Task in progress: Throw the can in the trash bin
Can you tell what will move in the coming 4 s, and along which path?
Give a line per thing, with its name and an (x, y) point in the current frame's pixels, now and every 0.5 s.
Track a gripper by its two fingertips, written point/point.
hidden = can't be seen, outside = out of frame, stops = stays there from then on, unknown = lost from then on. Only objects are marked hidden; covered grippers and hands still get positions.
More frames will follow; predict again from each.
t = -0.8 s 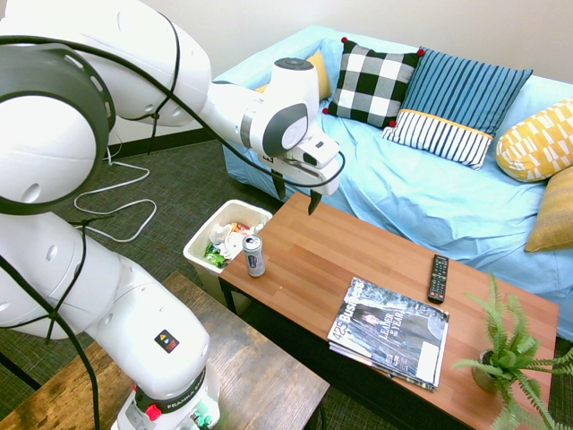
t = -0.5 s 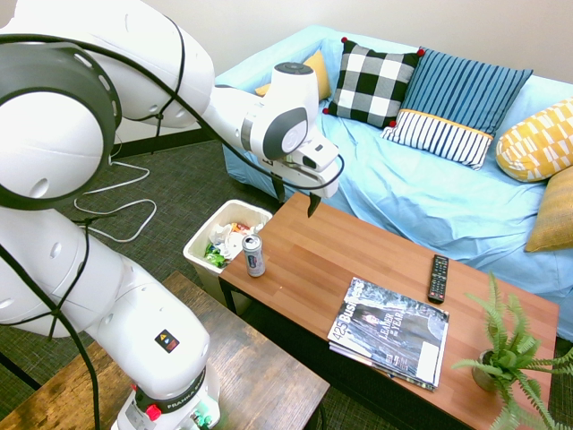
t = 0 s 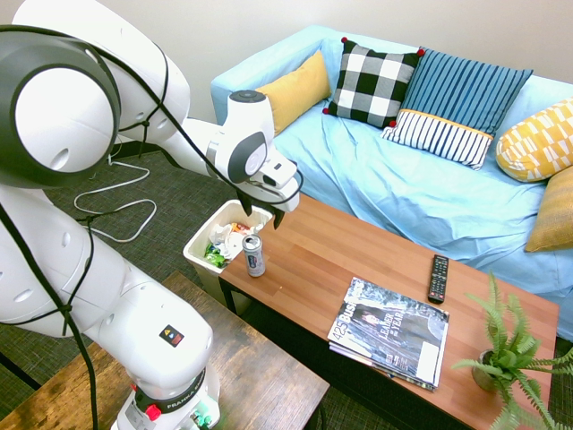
silver drink can: (254, 255) (254, 255) (254, 255) (254, 255) (254, 255) (255, 251) (249, 211) (234, 201) (223, 197)
gripper: (279, 226)/(254, 214) (266, 233)/(242, 221) (264, 243)/(242, 230) (265, 253)/(244, 240) (264, 256)/(244, 243) (262, 253)/(249, 245) (258, 211)/(245, 204) (236, 185)/(223, 180) (229, 200)/(218, 195)

